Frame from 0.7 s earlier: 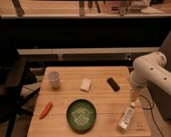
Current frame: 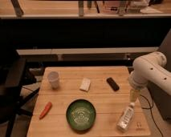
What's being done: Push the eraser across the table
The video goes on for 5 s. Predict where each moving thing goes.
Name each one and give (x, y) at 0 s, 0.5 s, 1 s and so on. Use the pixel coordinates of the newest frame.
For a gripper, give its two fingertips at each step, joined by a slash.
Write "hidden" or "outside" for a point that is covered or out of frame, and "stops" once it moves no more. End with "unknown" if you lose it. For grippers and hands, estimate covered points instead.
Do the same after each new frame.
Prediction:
robot's right gripper: (132, 99)/(127, 79) (132, 99)/(127, 79) (132, 99)/(127, 79) (132, 98)/(127, 79) (129, 91)/(125, 74) (128, 88)/(123, 72) (128, 87)/(123, 71) (127, 86)/(123, 70) (126, 85)/(122, 69) (125, 84)/(121, 69) (124, 84)/(120, 71)

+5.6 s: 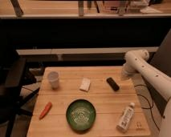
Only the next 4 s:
black eraser: (113, 84) (113, 84) (112, 84) (111, 84) (108, 84) (106, 84) (103, 84) (100, 85) (97, 85)
robot's right gripper: (122, 81)/(120, 76) (121, 80)/(120, 78) (118, 82)/(118, 80) (116, 83)/(115, 82) (113, 84)/(112, 83) (110, 85)/(109, 84) (108, 86)/(107, 85) (106, 86)/(105, 85) (103, 87)/(102, 86)

